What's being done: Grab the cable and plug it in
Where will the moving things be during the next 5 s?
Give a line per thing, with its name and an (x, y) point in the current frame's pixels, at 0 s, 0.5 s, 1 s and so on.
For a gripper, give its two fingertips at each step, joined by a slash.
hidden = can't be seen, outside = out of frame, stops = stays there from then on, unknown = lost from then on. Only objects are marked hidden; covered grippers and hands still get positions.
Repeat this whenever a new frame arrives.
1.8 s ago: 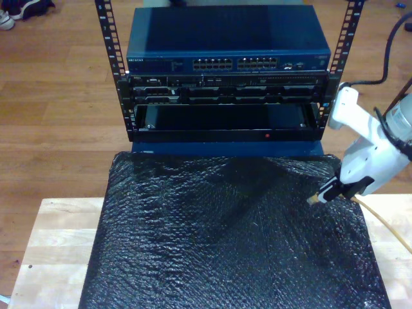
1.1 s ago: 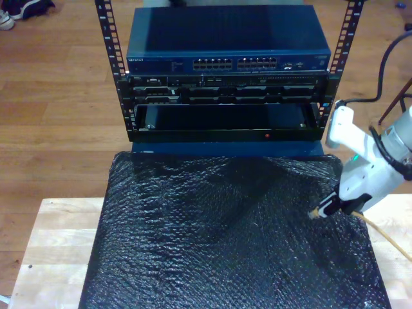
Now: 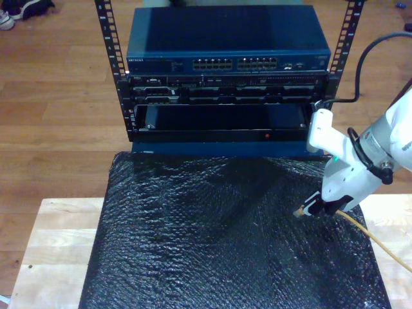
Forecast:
yellow ethernet cable: (359, 226) (357, 220) (362, 176) (358, 176) (354, 177) (349, 180) (345, 179) (342, 175) (343, 176) (344, 173) (347, 172)
robot's right gripper: (315, 213)/(315, 209) (308, 197)/(309, 193) (297, 129)/(297, 124) (266, 99)/(266, 94) (268, 92)/(267, 87) (254, 109)/(253, 104) (251, 97)/(250, 92) (249, 83)/(249, 78) (266, 82)/(267, 77) (266, 71)/(267, 67) (280, 70)/(281, 67)

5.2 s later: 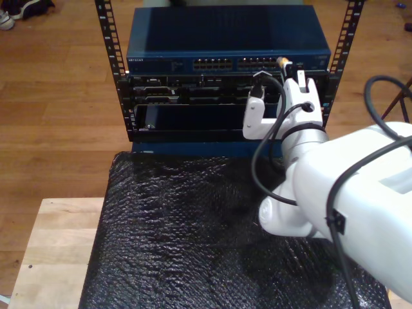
robot's right gripper: (289, 73)/(290, 69) (285, 74)/(286, 70) (286, 78)/(287, 75) (280, 79)/(281, 76) (279, 78)/(280, 74) (283, 76)/(284, 72) (278, 74)/(279, 70) (277, 74)/(278, 71) (281, 74)/(282, 70) (280, 75)/(280, 72) (278, 74)/(278, 70)

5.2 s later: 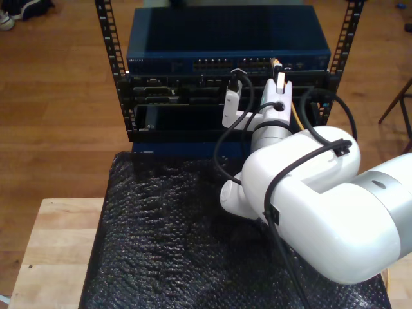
robot's right gripper: (277, 73)/(278, 70) (276, 73)/(277, 70) (277, 73)/(277, 70) (278, 73)/(279, 70) (283, 71)/(284, 68) (281, 72)/(282, 69) (276, 72)/(276, 69) (274, 71)/(275, 68) (273, 72)/(274, 68) (272, 72)/(273, 69) (264, 75)/(265, 66)

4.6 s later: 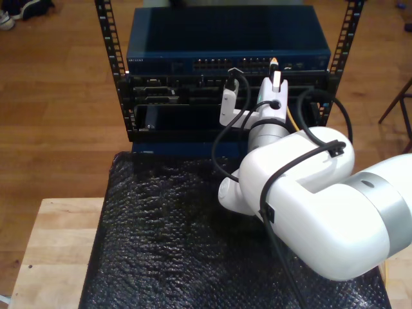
robot's right gripper: (272, 72)/(273, 68) (263, 76)/(265, 67) (266, 83)/(269, 68) (293, 113)/(293, 74) (347, 127)/(344, 88) outside outside outside outside outside outside

